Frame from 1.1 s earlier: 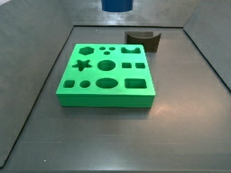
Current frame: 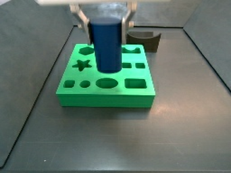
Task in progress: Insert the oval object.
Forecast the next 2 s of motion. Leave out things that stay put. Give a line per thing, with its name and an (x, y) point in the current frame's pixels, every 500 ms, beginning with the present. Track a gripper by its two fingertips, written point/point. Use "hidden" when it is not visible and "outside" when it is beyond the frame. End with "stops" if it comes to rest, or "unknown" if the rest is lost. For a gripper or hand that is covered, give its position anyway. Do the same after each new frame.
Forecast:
dark blue oval peg: (107, 45) (103, 59) (106, 67) (111, 73) (111, 77)
robot gripper: (90, 44)/(123, 44) (88, 59)/(117, 59) (91, 67)/(119, 68) (97, 74)/(124, 75) (98, 79)/(124, 80)

